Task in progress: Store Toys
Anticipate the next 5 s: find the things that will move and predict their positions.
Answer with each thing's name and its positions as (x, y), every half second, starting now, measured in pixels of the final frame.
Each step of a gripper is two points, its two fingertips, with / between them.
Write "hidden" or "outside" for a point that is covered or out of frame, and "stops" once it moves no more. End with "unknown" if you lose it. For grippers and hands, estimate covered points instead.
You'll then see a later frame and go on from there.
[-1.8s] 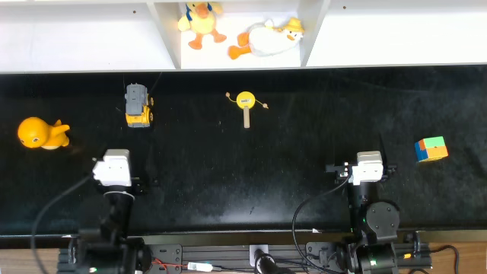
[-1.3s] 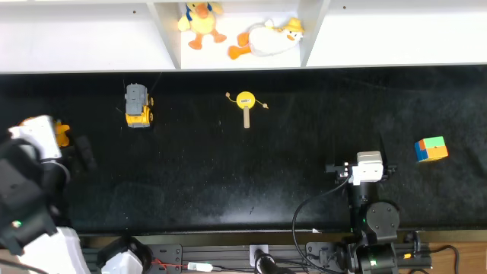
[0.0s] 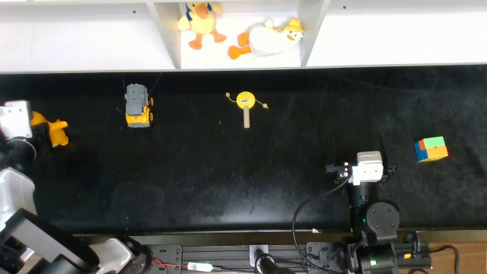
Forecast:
orange dinosaur toy: (43, 129) (32, 111) (38, 65) (39, 55) (41, 46) (42, 46) (43, 46) (43, 45) (44, 43) stops
robot's left gripper: (32, 126)/(46, 124) (23, 111)/(32, 109) (29, 67)/(37, 66) (21, 45)/(28, 44) (37, 43)/(44, 42) (35, 42)/(47, 40) (20, 41)/(61, 36) (16, 33)/(58, 29) (16, 28)/(59, 24) (27, 50)/(69, 44) (97, 120)/(134, 117)

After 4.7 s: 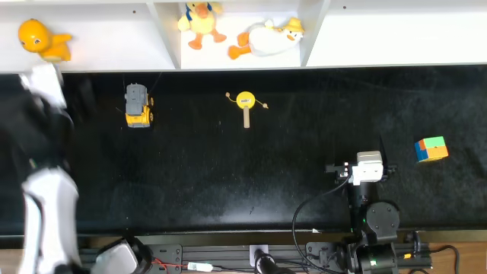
yellow and grey toy truck: (139, 106) (139, 106) (140, 91) (140, 90) (141, 89) (140, 95) (139, 115) (137, 90) (138, 53) (139, 39) (139, 40)
robot's left gripper: (49, 91)/(90, 85) (121, 113)/(157, 116) (130, 105)/(164, 107) (125, 105)/(159, 106) (122, 92)/(151, 92) (128, 93)/(143, 93) (128, 119)/(142, 119) (119, 85)/(135, 86) (126, 43)/(141, 45) (109, 55)/(148, 57) (95, 132)/(139, 130)

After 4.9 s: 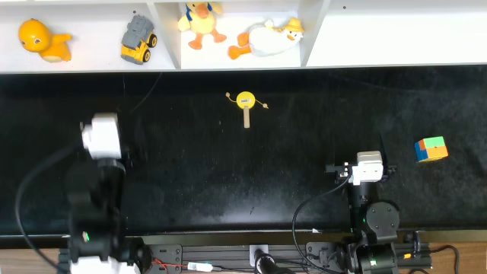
robot's left gripper: (95, 123)/(138, 122) (101, 142)/(144, 140) stops
robot's right gripper: (335, 138)/(380, 134) (335, 138)/(380, 134) (335, 138)/(380, 134) (335, 138)/(380, 134) (318, 149)/(357, 142) (260, 152)/(297, 144) (233, 123)/(268, 119) (237, 121)/(258, 119) (248, 123)/(252, 122) (297, 133)/(301, 133) (351, 123)/(356, 123)

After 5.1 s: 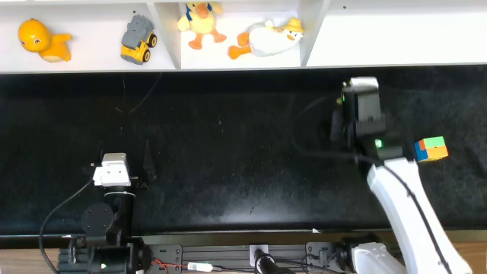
robot's right gripper: (352, 117)/(357, 117) (344, 61)/(348, 60) (334, 48)/(352, 45) (337, 95)/(380, 89) (344, 171)/(387, 166) (349, 165)/(390, 163) (363, 159)/(400, 168) (393, 159)/(436, 161) (435, 163)/(478, 166) (422, 156)/(460, 154) (413, 149)/(443, 146)

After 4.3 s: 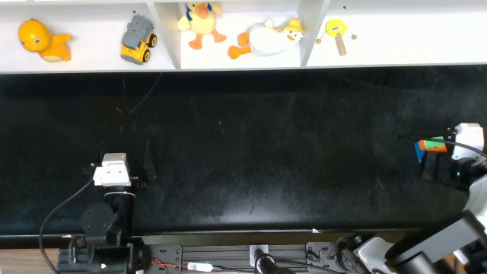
multicoloured puzzle cube: (431, 149) (432, 143) (432, 137) (432, 120) (429, 63) (415, 43) (411, 39) stops
robot's right gripper: (424, 161)/(464, 160) (411, 150)/(445, 145) (421, 150)/(439, 149) (432, 113)/(451, 115) (423, 60)/(443, 62) (404, 33)/(434, 34) (399, 63)/(438, 67) (355, 113)/(393, 113) (332, 139)/(373, 135) (342, 137)/(386, 135) (347, 136)/(392, 136)

